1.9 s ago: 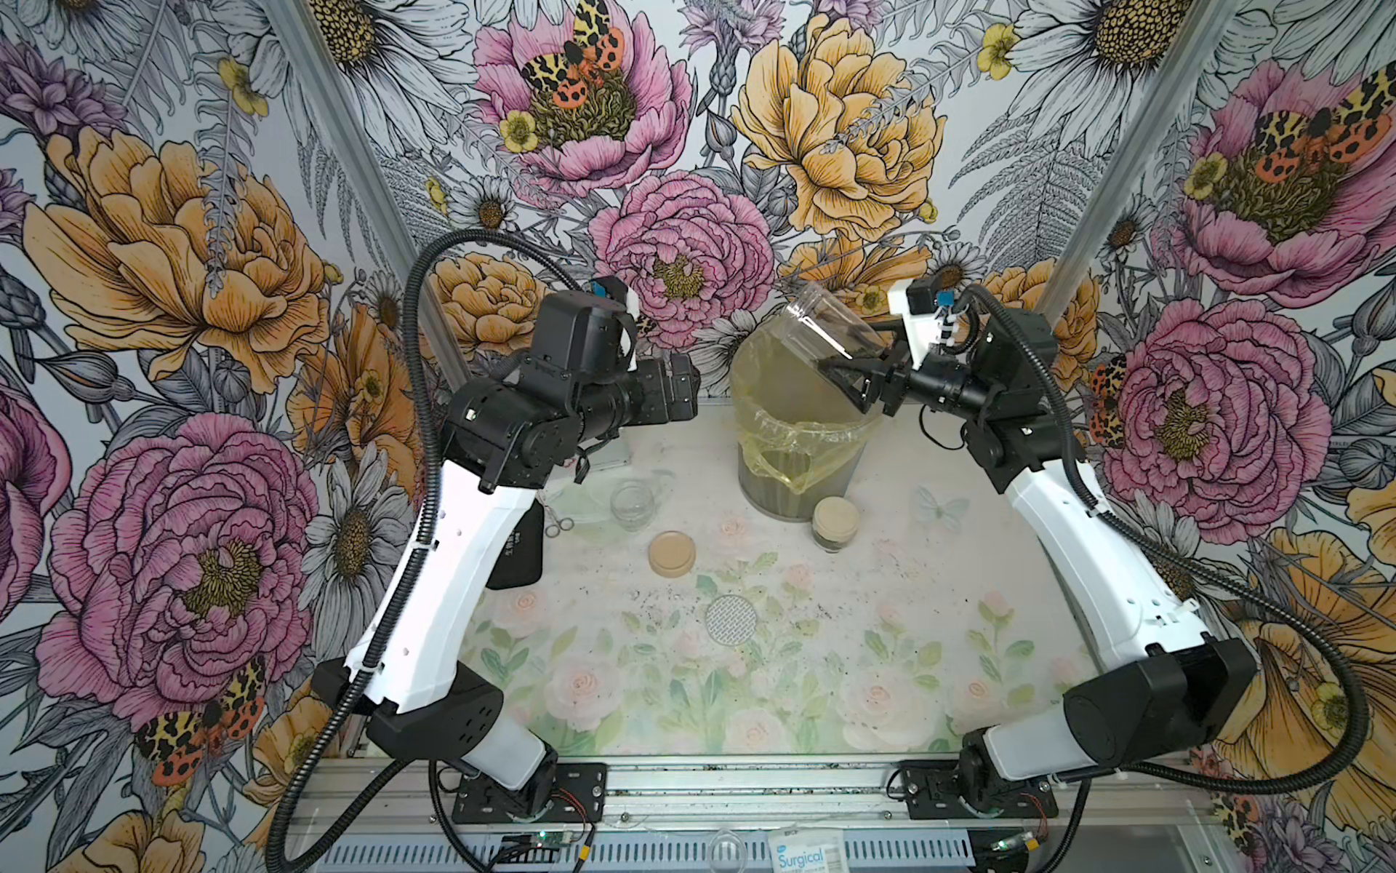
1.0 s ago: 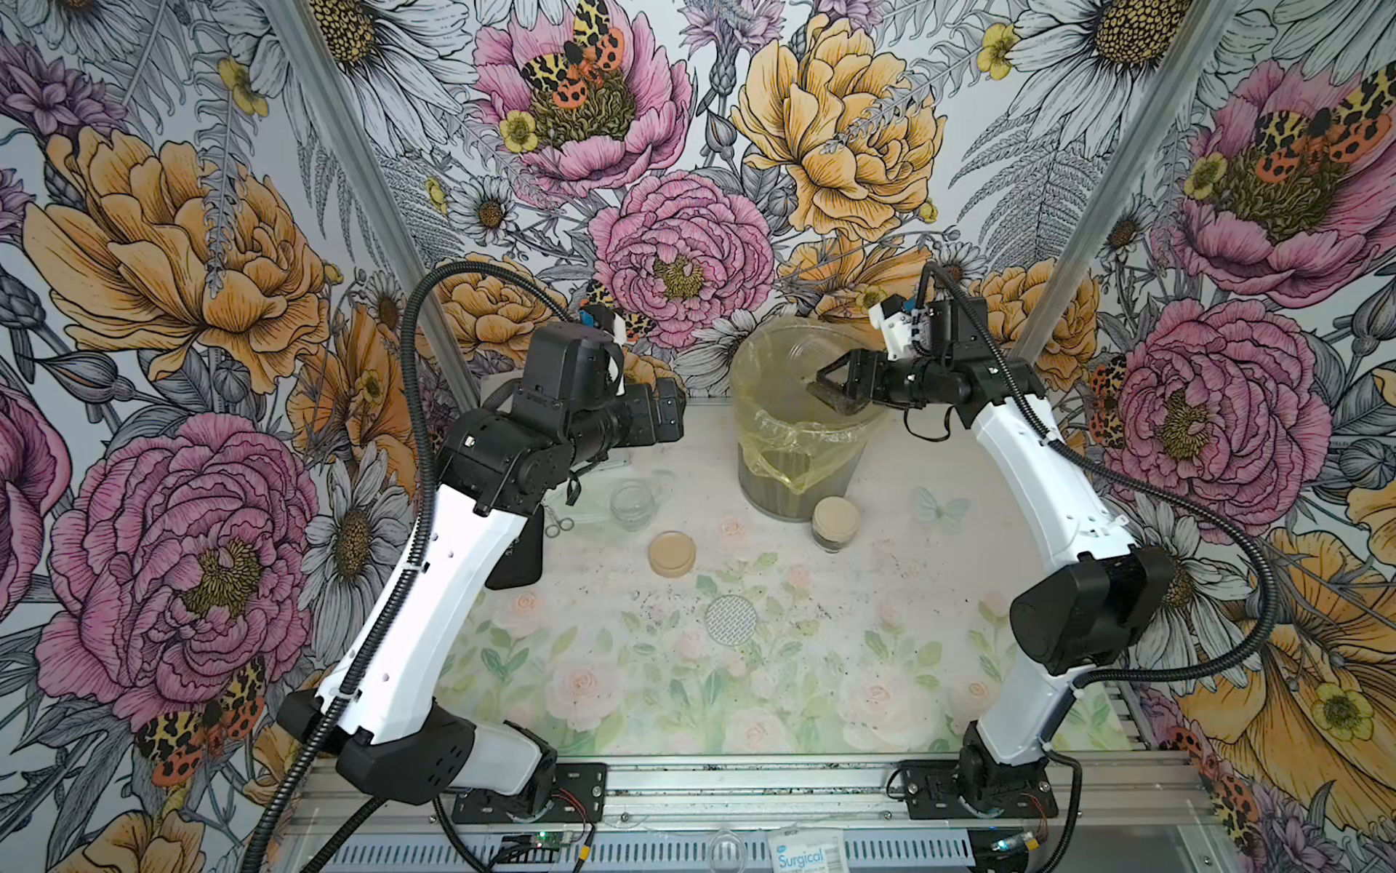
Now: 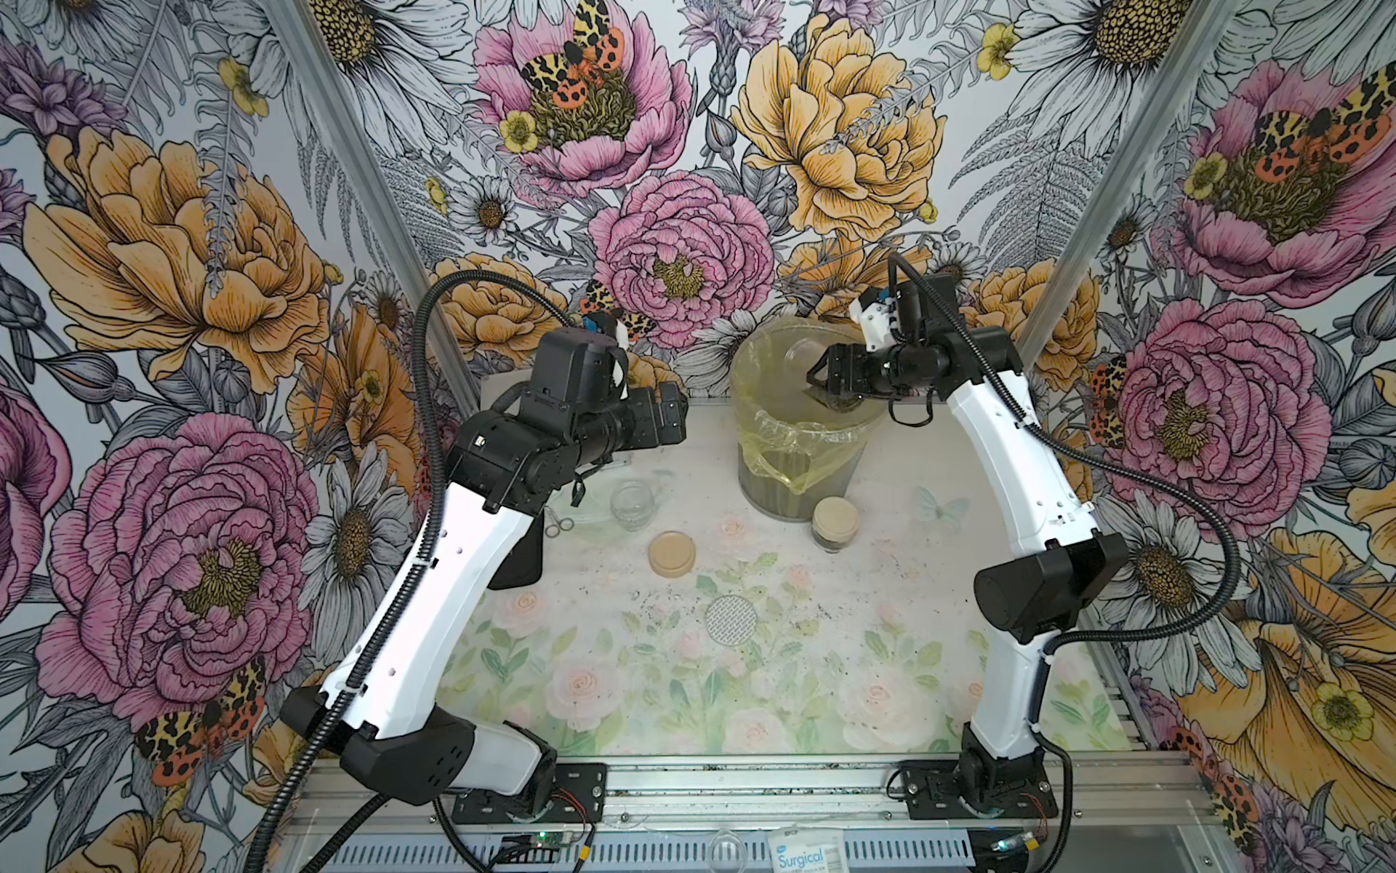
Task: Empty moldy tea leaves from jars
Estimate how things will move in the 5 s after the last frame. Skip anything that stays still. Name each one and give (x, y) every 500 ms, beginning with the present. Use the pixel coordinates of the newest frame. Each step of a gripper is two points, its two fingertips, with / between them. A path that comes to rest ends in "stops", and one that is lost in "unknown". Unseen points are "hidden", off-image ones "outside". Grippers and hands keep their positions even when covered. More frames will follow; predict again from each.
robot's right gripper: (810, 378)/(850, 383) (803, 395)/(844, 398) (811, 381)/(853, 383) (809, 397)/(851, 397) (821, 393)/(865, 391) (824, 399)/(869, 396) (817, 406)/(862, 401) (818, 396)/(863, 393) (822, 391)/(867, 387) (828, 396)/(875, 391) (811, 386)/(854, 389)

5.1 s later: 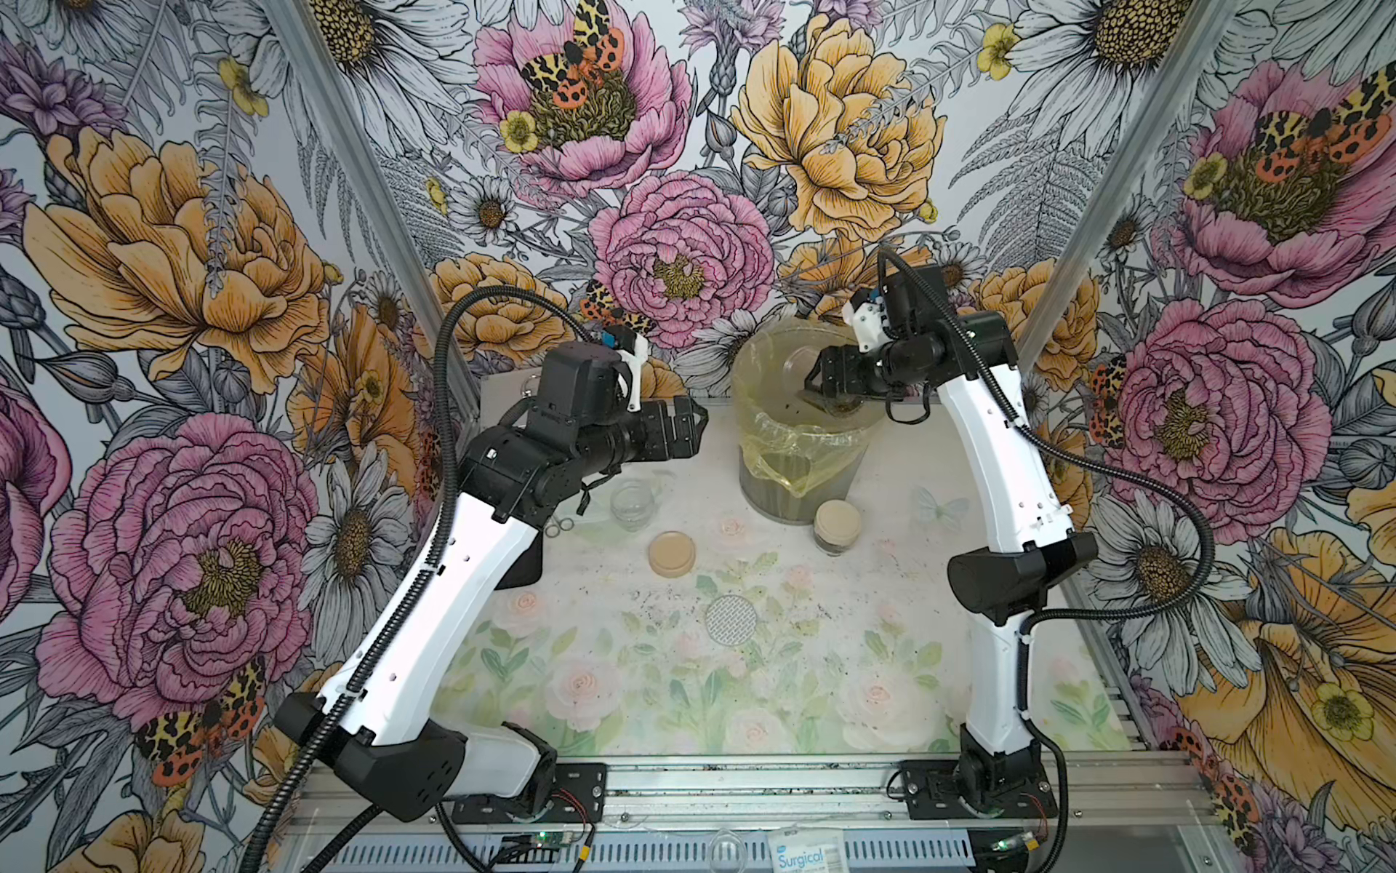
robot's right gripper: (811, 384)/(854, 387) (807, 375)/(845, 395) (810, 376)/(846, 403) (814, 364)/(846, 397) (824, 352)/(855, 390) (812, 369)/(838, 409) (813, 363)/(840, 403) (816, 353)/(841, 396) (805, 370)/(824, 413) (809, 371)/(814, 419) (811, 365)/(811, 414)

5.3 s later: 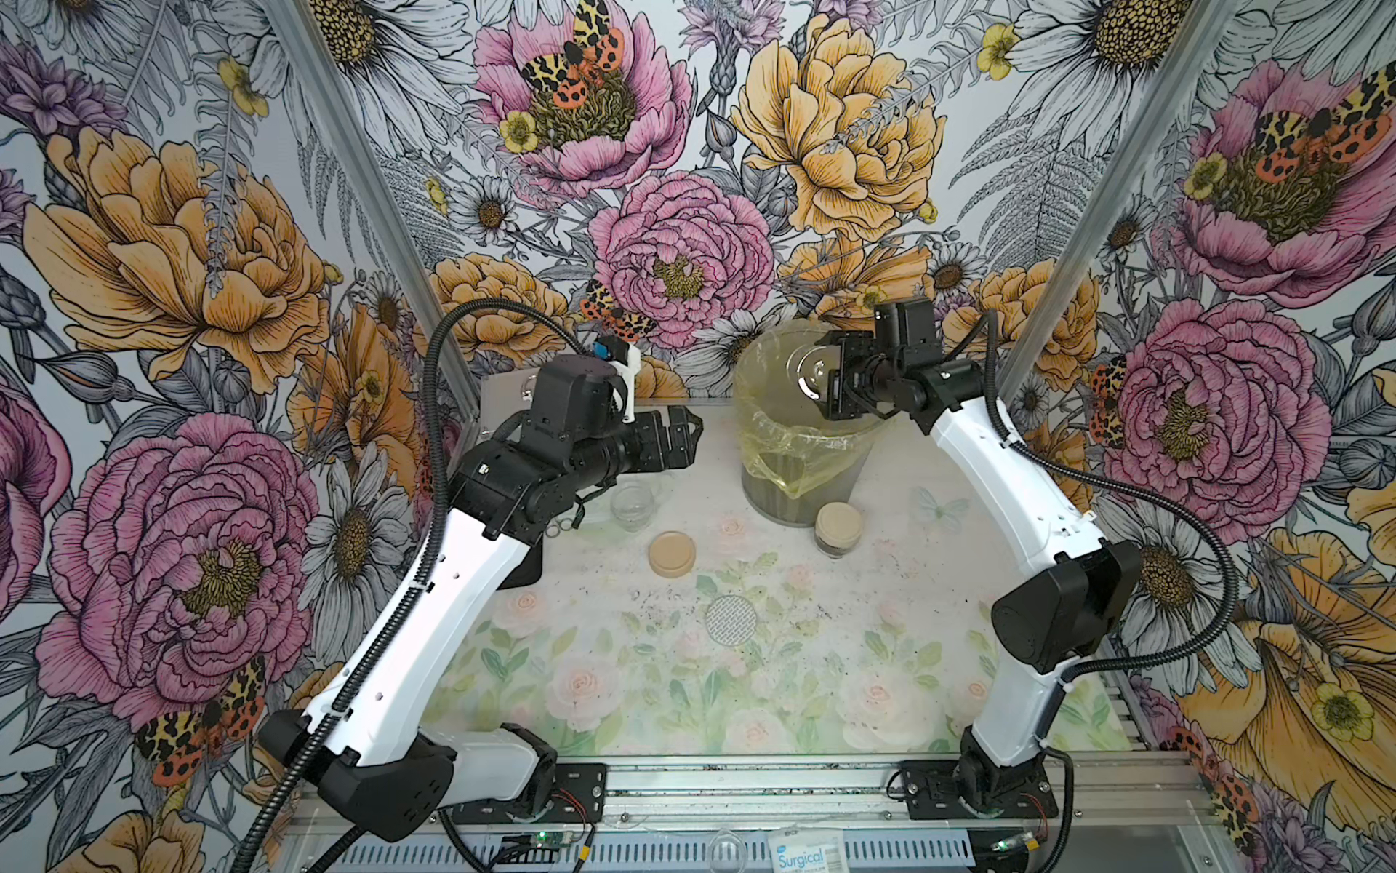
robot's right gripper: (817, 346)/(814, 397) (820, 363)/(813, 412) (824, 347)/(812, 395) (833, 337)/(818, 388) (831, 358)/(818, 407) (806, 345)/(818, 392) (797, 352)/(839, 361) (817, 402)/(855, 369) (826, 400)/(836, 351) (840, 385)/(845, 334) (833, 378)/(845, 326)

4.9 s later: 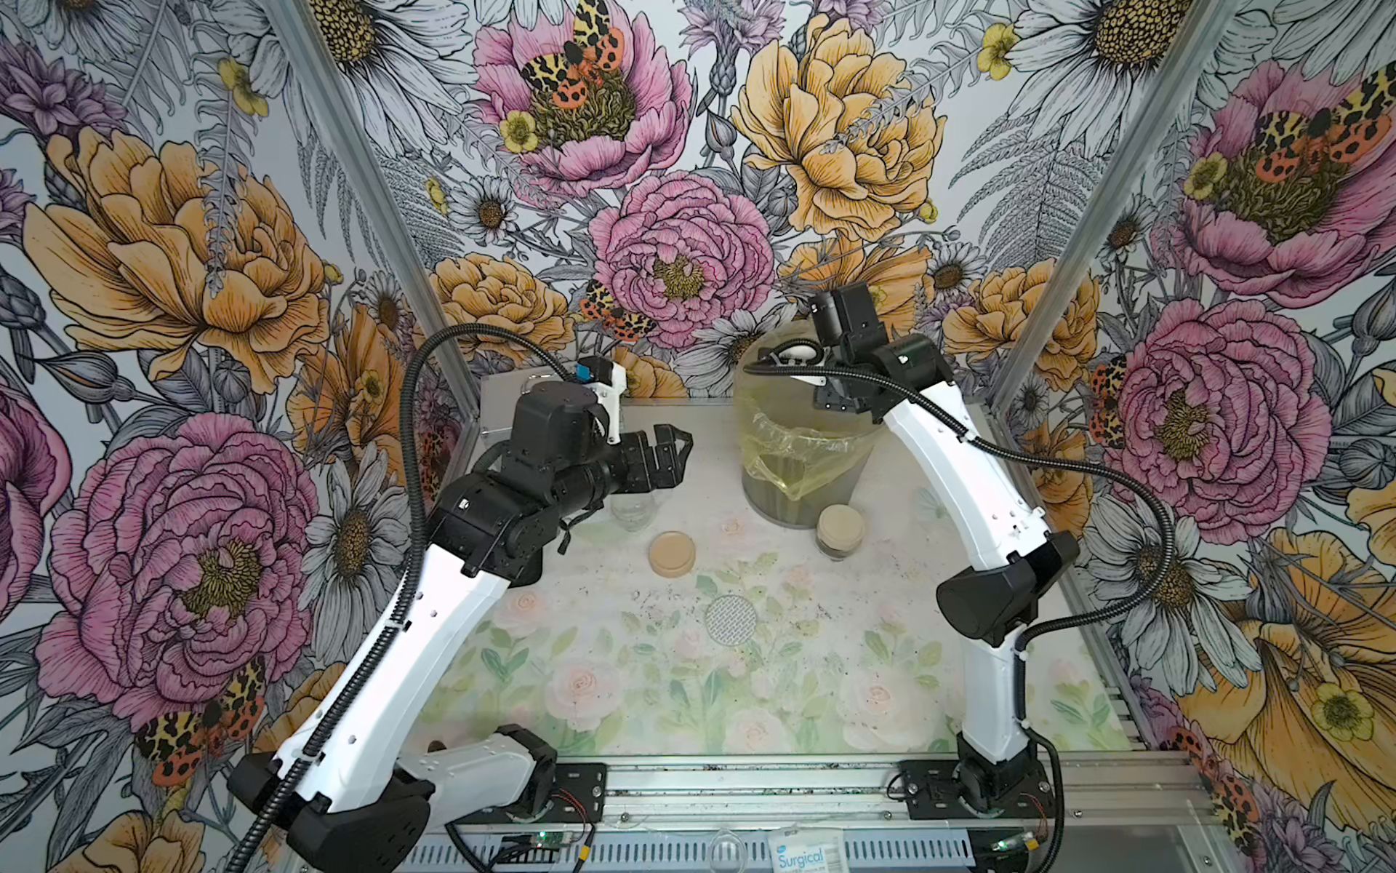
clear glass jar: (831, 382) (831, 349) (838, 327) (856, 376) (849, 374) (832, 385) (840, 384) (854, 378) (853, 377) (842, 375) (798, 360)
robot's left gripper: (629, 446)/(690, 440) (629, 446)/(690, 440) (629, 446)/(690, 440) (630, 448)/(691, 440) (653, 440)/(714, 435) (656, 433)/(719, 427) (648, 436)/(711, 430) (651, 438)/(714, 431) (656, 440)/(720, 434) (657, 440)/(720, 434) (643, 385)/(698, 360)
robot's right gripper: (833, 386)/(841, 335) (830, 373)/(868, 340) (824, 334)/(857, 350) (843, 346)/(853, 391) (853, 353)/(838, 404) (838, 353)/(823, 401) (828, 354)/(815, 402) (860, 354)/(846, 406) (848, 399)/(839, 452) (845, 353)/(838, 408) (790, 364)/(822, 373)

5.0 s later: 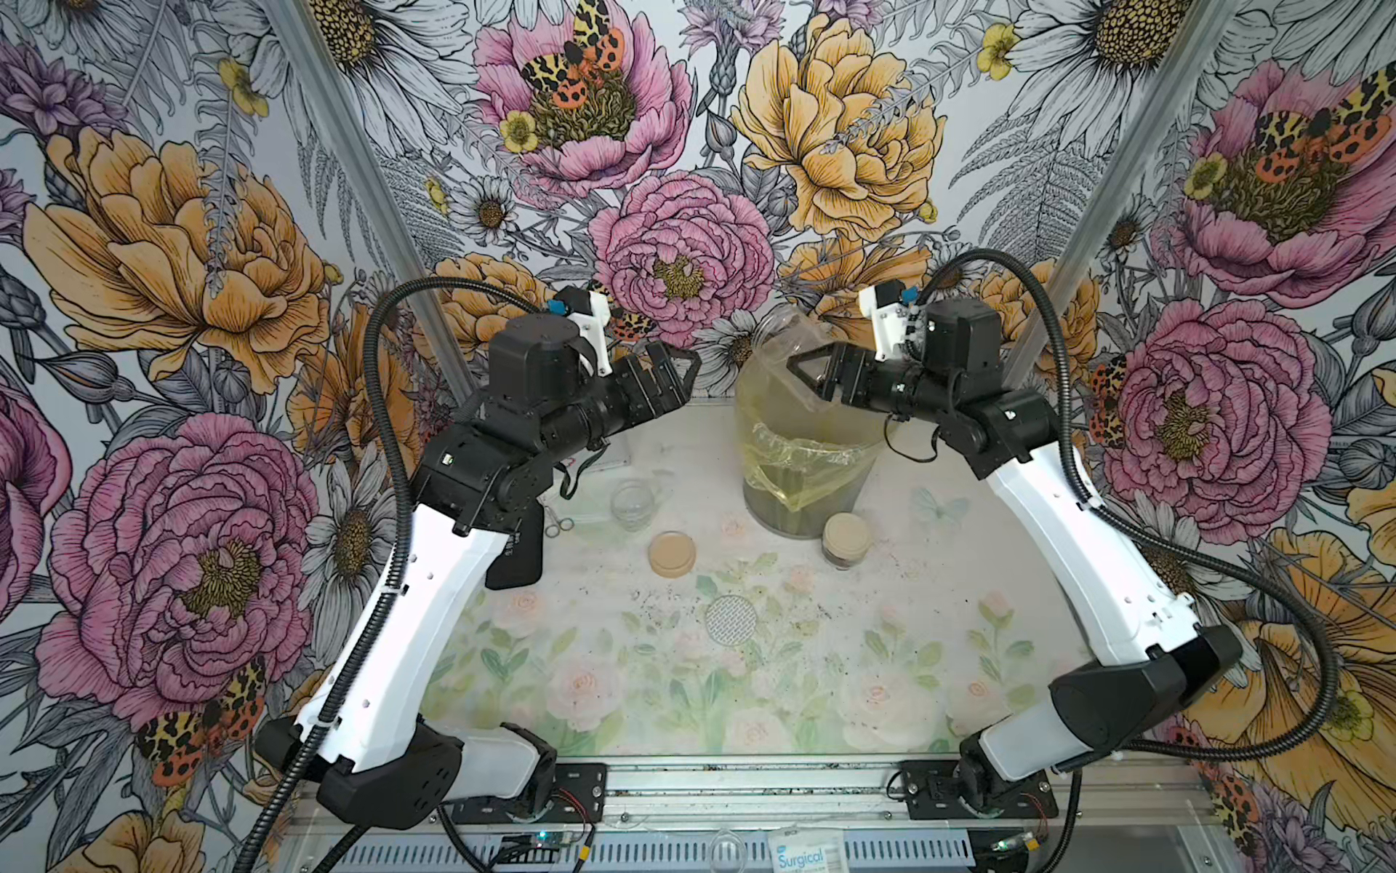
clear glass jar: (798, 360) (797, 383) (794, 399) (790, 403) (784, 404) (783, 404) (780, 412) (775, 413) (776, 414) (734, 410) (650, 458)
robot's left gripper: (643, 385)/(698, 360) (684, 396)/(711, 352) (706, 414)/(720, 366) (726, 423)/(736, 384) (726, 411)/(735, 377) (706, 413)/(716, 374) (681, 417)/(693, 377) (724, 430)/(737, 396) (730, 416)/(731, 412) (709, 415)/(712, 412) (608, 453)/(611, 451)
robot's right gripper: (790, 364)/(822, 373) (785, 429)/(815, 391) (781, 437)/(806, 386) (779, 440)/(799, 384) (780, 437)/(801, 380) (775, 437)/(795, 380) (777, 446)/(797, 393) (767, 445)/(784, 390) (767, 448)/(782, 389) (768, 461)/(792, 389) (798, 419)/(845, 379)

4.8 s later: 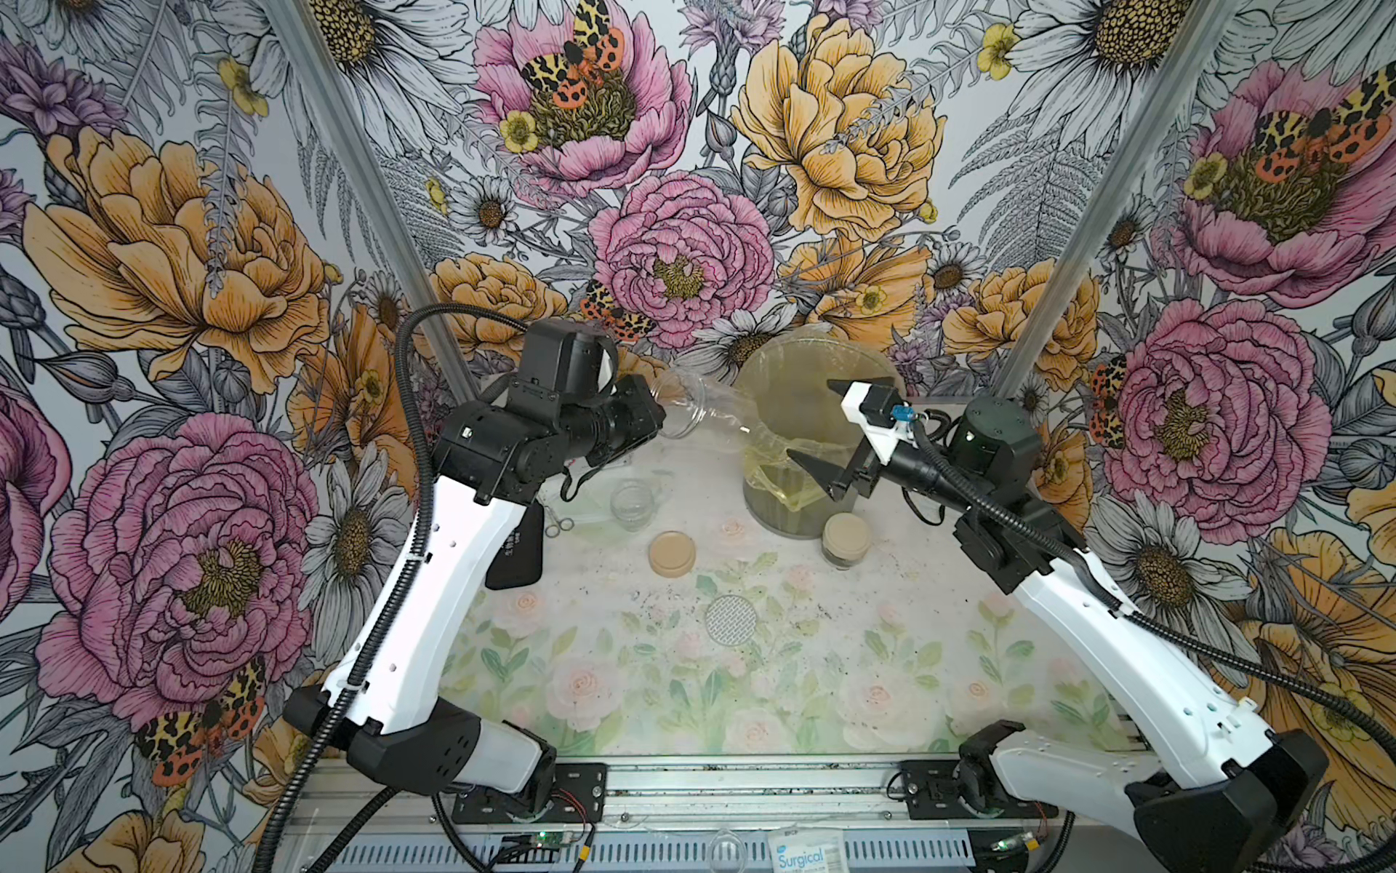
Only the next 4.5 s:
clear glass jar: (702, 406) (613, 526) (596, 577) (601, 578) (602, 576) (602, 576) (602, 576) hidden hidden (602, 576)
robot's left gripper: (659, 415)/(662, 413) (559, 534)/(562, 533) (566, 572)/(569, 571) (562, 576)/(588, 568) (552, 529)/(598, 511) (663, 464)/(728, 485) (734, 512)/(779, 559) (731, 519)/(775, 569) stops
robot's right gripper: (789, 449)/(827, 385) (807, 414)/(856, 392) (807, 414)/(856, 394) (809, 413)/(859, 394) (821, 401)/(876, 392) (873, 494)/(930, 502) (848, 574)/(901, 578) (820, 562)/(869, 558) (820, 547)/(863, 543) (830, 548)/(872, 544)

